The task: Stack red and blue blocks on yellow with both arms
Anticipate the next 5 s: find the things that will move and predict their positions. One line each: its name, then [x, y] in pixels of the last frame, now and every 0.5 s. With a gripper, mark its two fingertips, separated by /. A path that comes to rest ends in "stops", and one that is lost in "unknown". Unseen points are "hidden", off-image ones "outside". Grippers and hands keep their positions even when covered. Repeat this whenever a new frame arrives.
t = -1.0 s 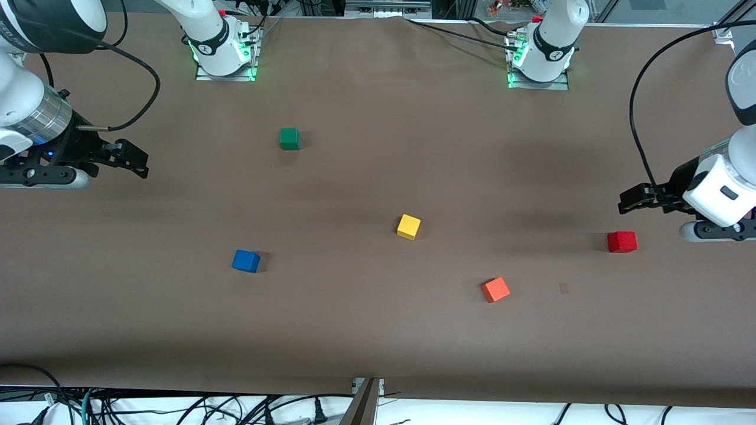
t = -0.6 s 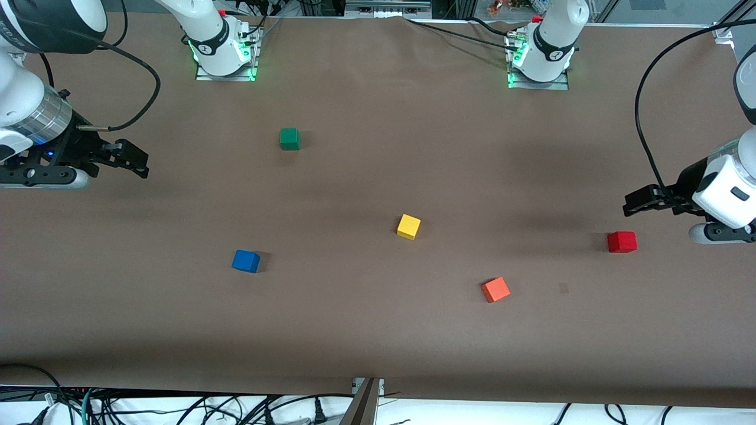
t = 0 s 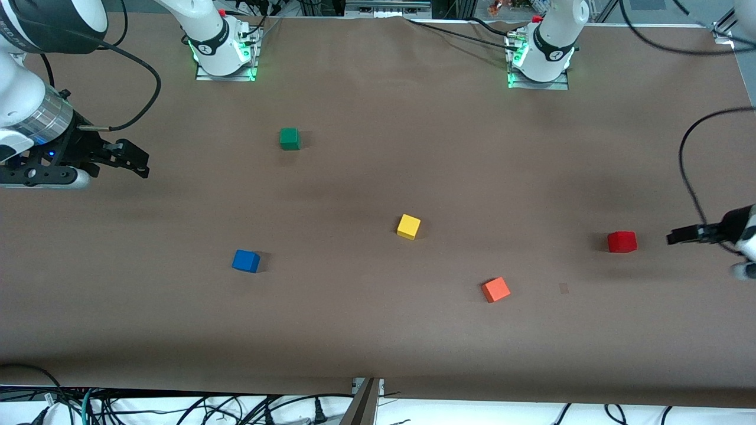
red block: [621, 242] [620, 242] [610, 245] [599, 248] [591, 250] hidden [412, 216] stops
blue block: [246, 261] [246, 261] [246, 261] [246, 261] [246, 261] [246, 261] [246, 261] [246, 261] [253, 257] [280, 249] hidden
robot's left gripper: [668, 241]/[706, 240] [621, 250]/[654, 252] [615, 242]/[646, 245] [624, 241]/[642, 244] [568, 246]/[588, 248] [442, 213]/[462, 218] [403, 207]/[422, 214] [401, 214]/[419, 221] [396, 218]/[427, 229] [490, 247]/[535, 250] [631, 253]/[676, 241]
robot's right gripper: [100, 174]/[145, 175] [111, 176]/[156, 175] [155, 201]/[195, 199] [187, 242]/[222, 243] [214, 254]/[246, 260] [221, 258]/[252, 264] [225, 261]/[253, 267] [231, 261]/[253, 266] [241, 260]/[260, 263] [258, 251]/[279, 253] [361, 223]/[382, 222]

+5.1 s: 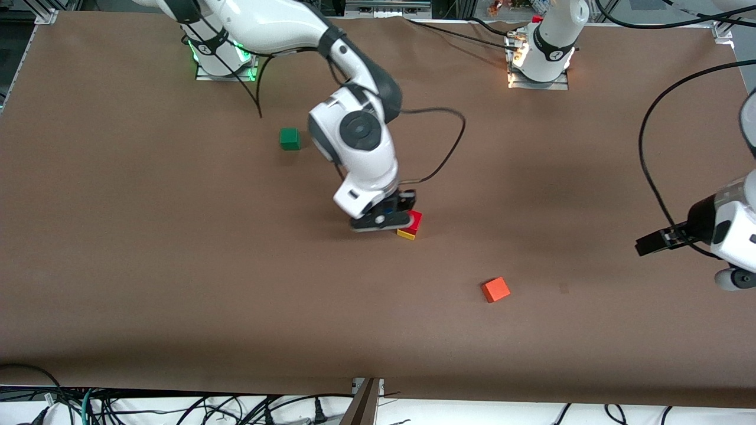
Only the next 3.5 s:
robot's left gripper: [639, 250]/[684, 238] [668, 234]/[716, 227] [666, 200]/[715, 199] [660, 192]/[708, 191] [655, 193]/[703, 192] [652, 193]/[699, 192] [647, 194]/[695, 193] [645, 194]/[693, 193]
robot's right gripper: [377, 217]/[397, 215] [402, 210]/[422, 206] [402, 212]/[421, 208] [402, 214]/[422, 210] [396, 214]/[430, 207] [366, 216]/[404, 213] [237, 214]/[280, 218] [143, 161]/[187, 163]

